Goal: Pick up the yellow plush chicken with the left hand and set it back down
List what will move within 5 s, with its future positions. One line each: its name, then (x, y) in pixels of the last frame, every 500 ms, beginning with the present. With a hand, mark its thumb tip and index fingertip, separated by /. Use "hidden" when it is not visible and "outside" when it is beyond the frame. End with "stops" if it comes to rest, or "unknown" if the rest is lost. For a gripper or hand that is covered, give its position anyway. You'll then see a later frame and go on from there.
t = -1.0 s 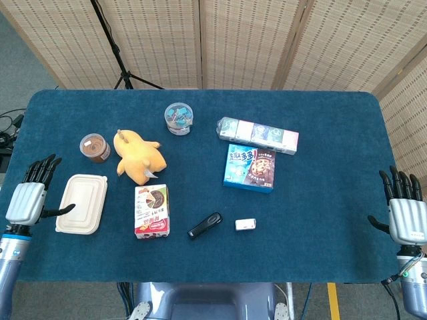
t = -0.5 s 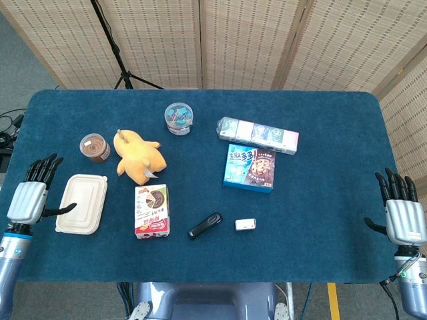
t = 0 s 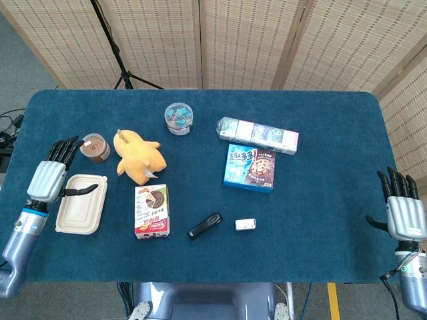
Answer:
left robot hand: (97, 185)/(83, 141) (125, 171)/(121, 130) (157, 167)/(157, 130) (159, 163)/(157, 129) (165, 171)/(163, 138) (174, 195)/(181, 158) (175, 197)/(184, 157) (166, 177)/(169, 139) (162, 175)/(161, 139) (163, 183)/(165, 148) (167, 198)/(175, 161)
right robot hand: (366, 217)/(378, 171) (368, 217)/(381, 172) (370, 217)/(384, 173) (371, 216)/(385, 173) stops

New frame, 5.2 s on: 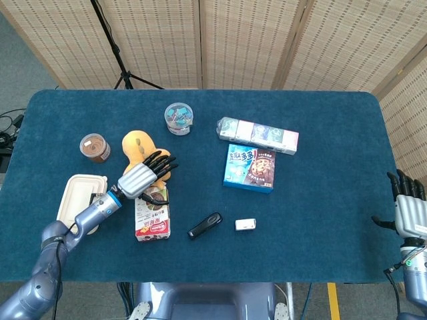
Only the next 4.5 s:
yellow plush chicken: (145, 160) (145, 159) (141, 157) (140, 156) (137, 156) stops
left robot hand: (169, 203)/(178, 165) (170, 207)/(181, 169) (169, 207)/(181, 169) (166, 197)/(174, 159) (161, 180)/(163, 146) (156, 167)/(155, 133) (148, 159)/(147, 122) (130, 171)/(129, 128) (103, 195)/(99, 147) (68, 219)/(56, 171)
right robot hand: (372, 217)/(388, 173) (372, 217)/(388, 173) (372, 217)/(388, 173) (371, 217)/(387, 174) (371, 218)/(387, 175) (371, 219)/(387, 175) (370, 219)/(385, 175) (367, 219)/(381, 174) stops

